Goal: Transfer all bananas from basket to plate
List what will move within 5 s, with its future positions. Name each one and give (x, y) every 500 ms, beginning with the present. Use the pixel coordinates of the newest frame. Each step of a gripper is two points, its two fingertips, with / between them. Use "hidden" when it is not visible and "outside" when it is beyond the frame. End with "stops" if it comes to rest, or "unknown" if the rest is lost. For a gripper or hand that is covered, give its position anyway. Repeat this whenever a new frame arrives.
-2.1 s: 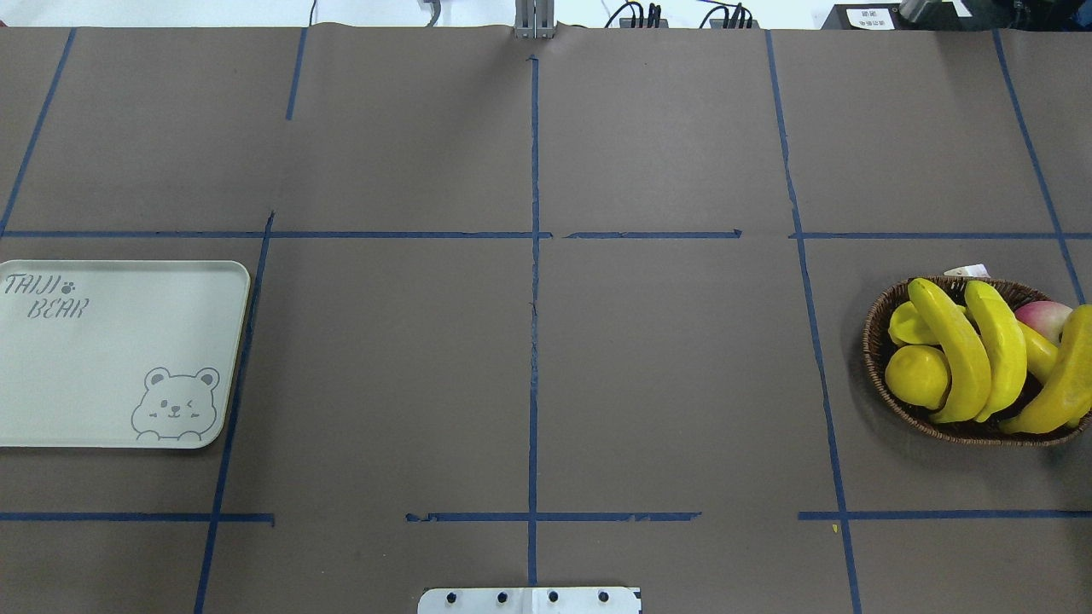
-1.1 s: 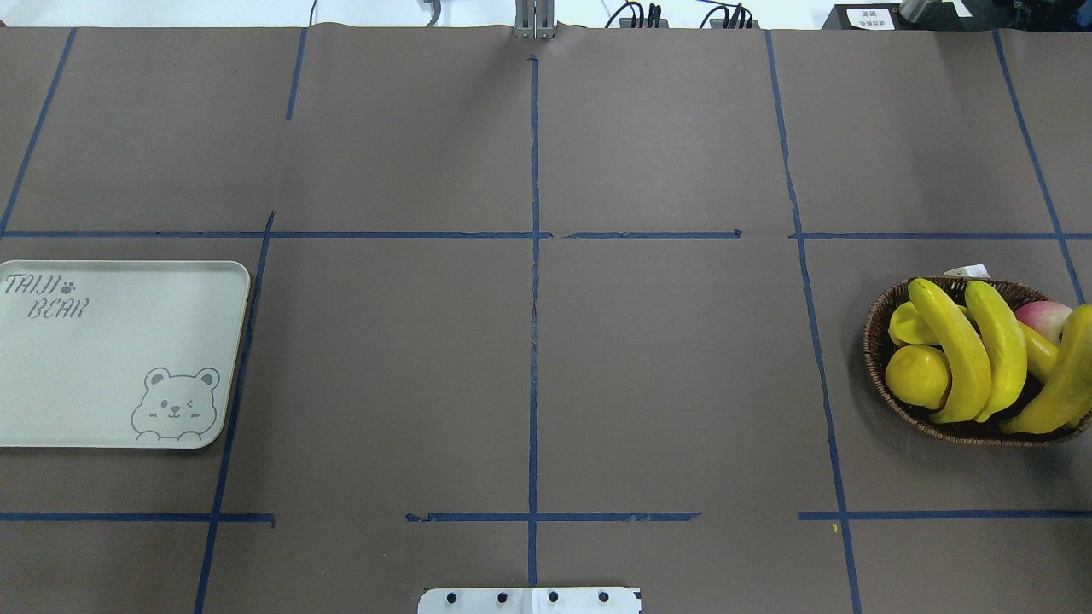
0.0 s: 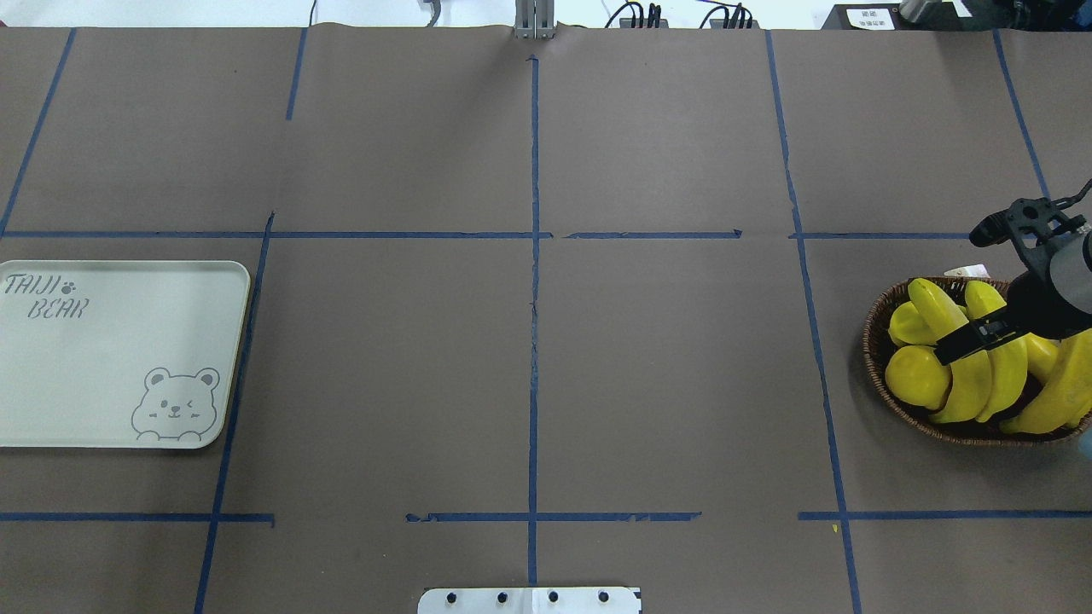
long yellow banana: (957, 350) (957, 350) (950, 349) (946, 344) (907, 327) (786, 294) (611, 313) (525, 326) (466, 331) (447, 336) (443, 338)
robot's left gripper: outside outside outside outside outside outside outside (70, 213)/(125, 205) (304, 244)/(365, 217) (385, 273)/(447, 244) (411, 300)/(467, 275)
robot's right gripper: (942, 358)/(1001, 335) (936, 367)/(989, 346) (934, 362)/(972, 346) (940, 357)/(964, 347) (940, 341)/(967, 331) (779, 301)/(807, 298) (600, 324)/(628, 325) (503, 340)/(532, 343) (456, 345)/(486, 348) (438, 352)/(469, 355) (432, 352)/(463, 355)

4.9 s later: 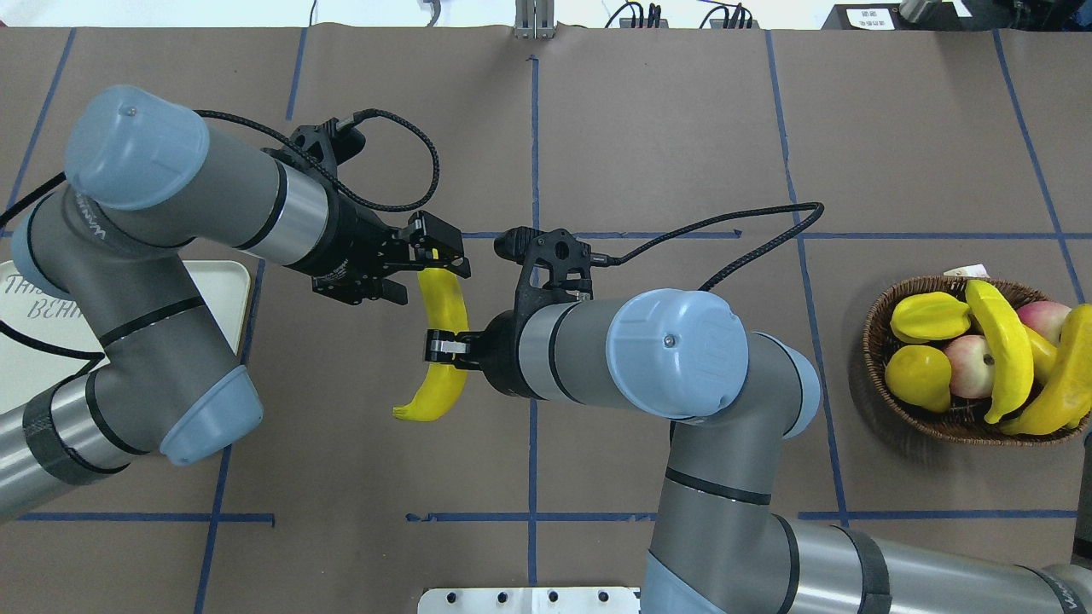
long yellow banana: (444, 338) (441, 341) (428, 337) (356, 317) (175, 304) (30, 324) (6, 337) stops
robot's left gripper: (407, 295)/(465, 270) (426, 303)/(465, 285) (429, 299)/(451, 288) (332, 276)/(353, 264) (150, 264)/(171, 251) (16, 292)/(40, 282) outside/(17, 303) outside/(29, 282) outside/(34, 251) stops
robot's right gripper: (432, 352)/(464, 355) (432, 352)/(463, 355) (420, 345)/(480, 352) (432, 326)/(506, 336) (516, 284)/(588, 299) (601, 264)/(674, 273) (617, 268)/(691, 275) (639, 265)/(712, 270) (777, 296)/(850, 289) (952, 310)/(1032, 301) (1022, 307)/outside

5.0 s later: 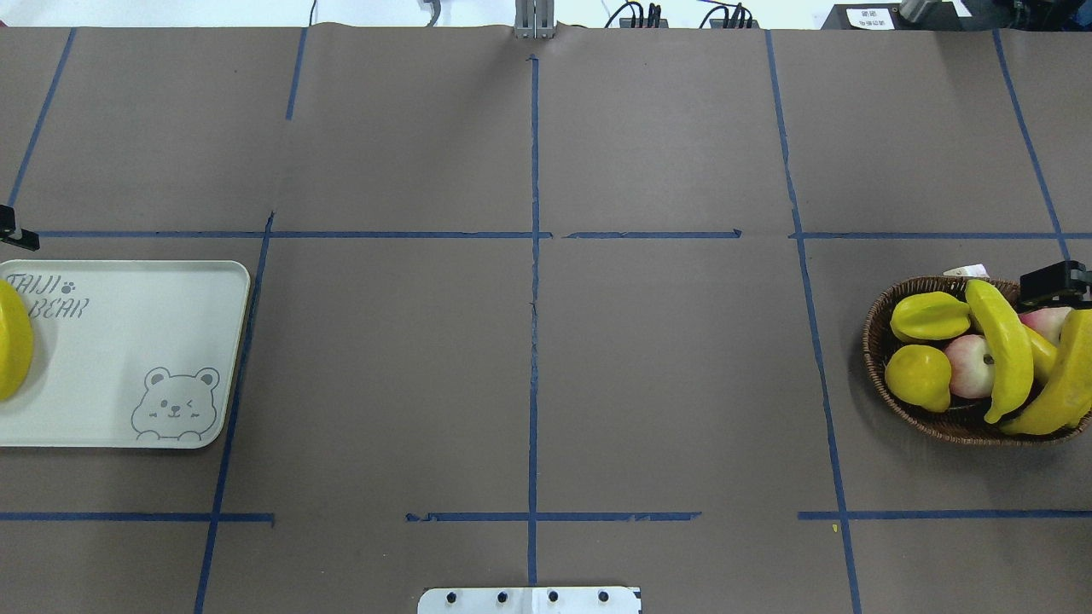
thick dark-yellow banana: (1066, 379) (1066, 379) (1066, 379) (1066, 379) (1068, 377) (1070, 375) (1074, 354) (1002, 324) (791, 279) (624, 291) (517, 310)
robot's left gripper: outside/(35, 247) outside/(34, 248) outside/(34, 249) outside/(34, 249) outside/(34, 249) outside/(34, 249) outside/(35, 249) (9, 260)/(62, 241) (107, 232)/(153, 216) (258, 224)/(303, 190) (402, 254)/(449, 214)
robot's right gripper: (1023, 307)/outside (1048, 339)/outside (1045, 369)/outside (1050, 383)/outside (1045, 392)/outside (1051, 397)/outside (1057, 385)/outside (979, 336)/(1011, 345) (769, 301)/(796, 306) (589, 325)/(617, 330) (486, 347)/(516, 352)

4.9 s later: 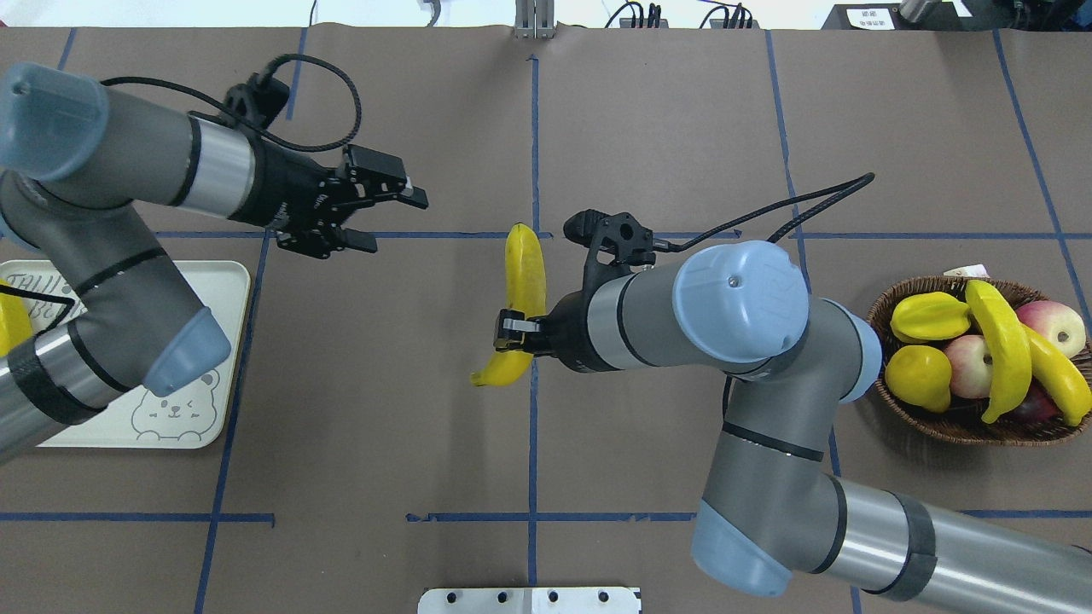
thick dark-yellow banana: (520, 309) (505, 315) (489, 321) (474, 327) (448, 320) (321, 306) (203, 331) (94, 328) (60, 326) stops
robot's left gripper: (375, 244)/(422, 203) (441, 277)/(489, 237) (464, 296)/(505, 263) (477, 291)/(496, 277) (454, 283)/(472, 269) (319, 266)/(335, 251) (152, 299)/(168, 282) (57, 299)/(71, 280) (30, 299)/(45, 281) outside/(32, 243) (9, 269)/(53, 219)
robot's right gripper: (503, 343)/(532, 348) (457, 354)/(487, 360) (450, 355)/(481, 361) (449, 354)/(483, 362) (435, 332)/(507, 352) (480, 296)/(552, 320) (560, 270)/(636, 293) (575, 269)/(651, 291) (576, 273)/(652, 294) (586, 272)/(662, 292) (700, 282)/(778, 286)

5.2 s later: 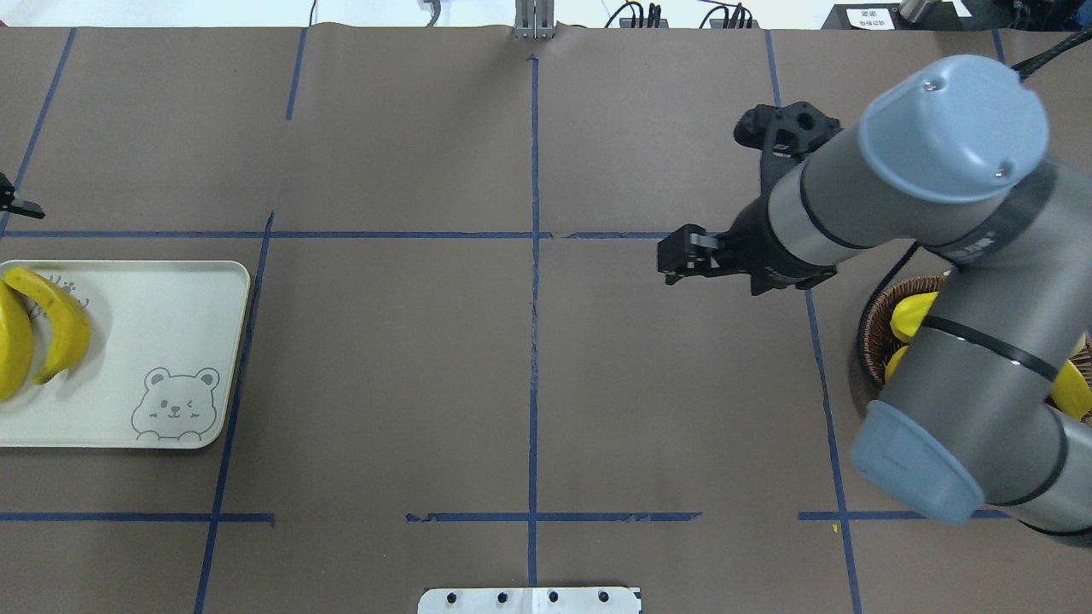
slim bright-yellow banana: hidden (1005, 348) (1005, 348) (1005, 348) (1005, 348) (1007, 348) (956, 341) (833, 326) (710, 310) (602, 309) (518, 335)
robot's left gripper: (34, 276)/(80, 229) (117, 327)/(169, 292) (131, 334)/(183, 301) (135, 333)/(186, 300) (136, 333)/(188, 300) (136, 333)/(188, 300) (139, 331)/(191, 298) (182, 296)/(231, 264) (269, 278)/(318, 246) (359, 281)/(406, 235) (431, 305)/(477, 253)
robot's right gripper: (757, 289)/(835, 285) (906, 322)/(986, 306) (958, 339)/(1037, 336) (975, 343)/(1050, 346) (975, 362)/(1048, 364) (990, 370)/(1033, 371) (1016, 349)/(1047, 351) (942, 304)/(972, 307) (726, 306)/(753, 310) (574, 336)/(601, 341) (482, 367)/(508, 372)

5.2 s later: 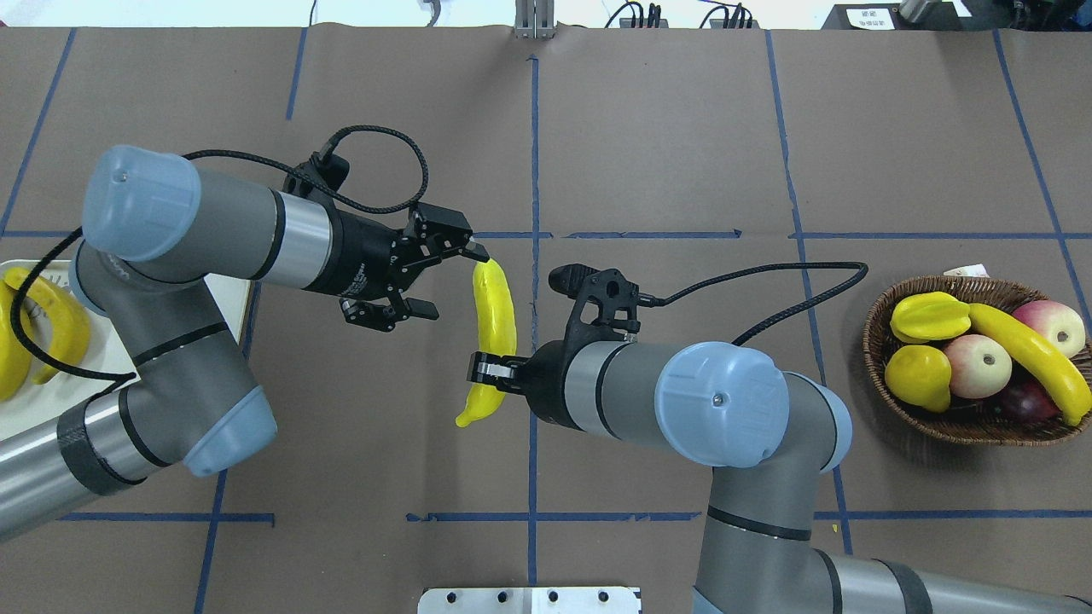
slim bright-yellow banana: (491, 343) (475, 352) (469, 350) (464, 346) (387, 316) (301, 295) (204, 307) (135, 310) (98, 308) (109, 316) (107, 317)
robot's left gripper: (444, 318)/(491, 267) (461, 332)/(504, 286) (480, 321)/(498, 302) (471, 312)/(489, 293) (405, 279)/(422, 259) (286, 269)/(302, 249) (147, 280)/(167, 262) (91, 273)/(110, 256) (86, 279)/(104, 262) (61, 294)/(107, 256) (87, 296)/(140, 253)
robot's right gripper: (467, 372)/(493, 377) (454, 376)/(481, 380) (453, 376)/(480, 381) (440, 367)/(498, 377) (467, 335)/(538, 351) (565, 282)/(636, 300) (646, 261)/(722, 272) (654, 262)/(731, 272) (652, 262)/(729, 272) (667, 252)/(744, 263) (739, 266)/(817, 269)

